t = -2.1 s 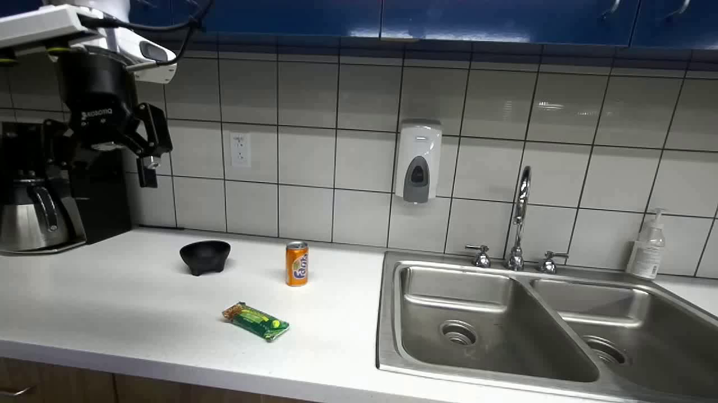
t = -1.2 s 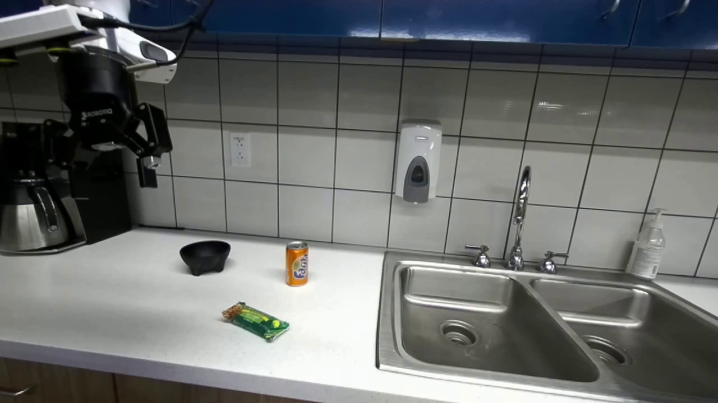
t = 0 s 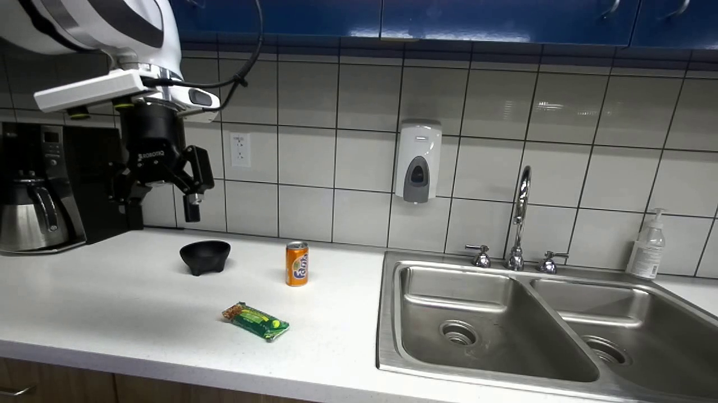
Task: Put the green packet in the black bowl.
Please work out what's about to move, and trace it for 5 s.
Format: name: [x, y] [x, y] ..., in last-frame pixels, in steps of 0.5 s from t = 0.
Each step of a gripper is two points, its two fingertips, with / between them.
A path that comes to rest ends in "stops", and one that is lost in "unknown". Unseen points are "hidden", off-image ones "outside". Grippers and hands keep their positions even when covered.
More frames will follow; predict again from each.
gripper: [192, 221]/[137, 229] [227, 242]/[174, 250] [250, 251]/[195, 259] [274, 257]/[222, 268] [283, 265]/[235, 276] [284, 271]/[238, 282] [284, 274]/[241, 287] [280, 284]/[239, 300] [275, 301]/[235, 317] [273, 307]/[233, 324] [273, 307]/[233, 324]

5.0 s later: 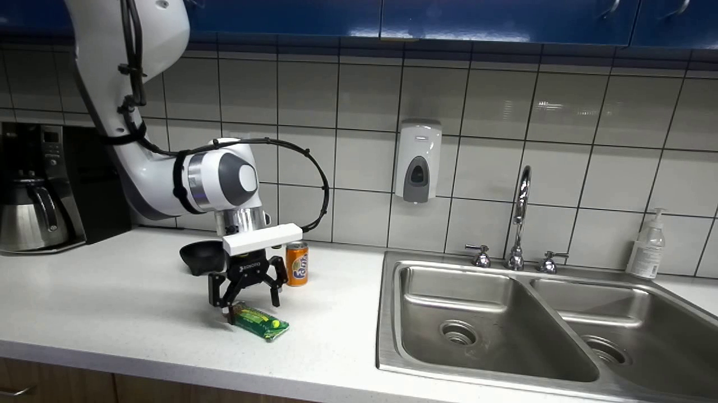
green snack packet: [256, 321] [256, 321] [256, 321] [258, 321] [257, 316] [254, 293] [247, 275] [240, 267] [234, 259] [229, 253] [224, 249]
gripper: [273, 307]/[233, 324] [272, 309]/[232, 325] [268, 315]/[236, 329] [262, 320]/[244, 328] [261, 317]/[243, 325] [257, 292]/[240, 300] [250, 273]/[235, 281] [241, 266]/[226, 274] [236, 256]/[222, 264] [232, 250]/[219, 257] [226, 251]/[213, 258]

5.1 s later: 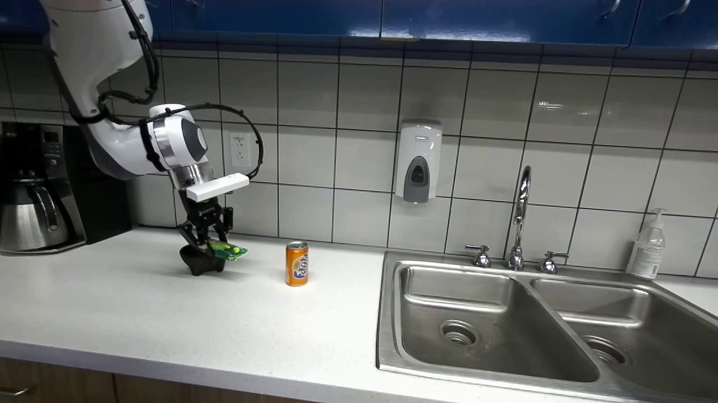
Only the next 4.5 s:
gripper: [225, 249]/[212, 256] [222, 238]/[210, 245] [219, 242]/[208, 249] [222, 239]/[205, 250] [227, 233]/[201, 248] [247, 236]/[217, 247] [254, 238]/[221, 247] [256, 249]/[220, 260] [250, 259]/[209, 270] [230, 266]/[182, 277]

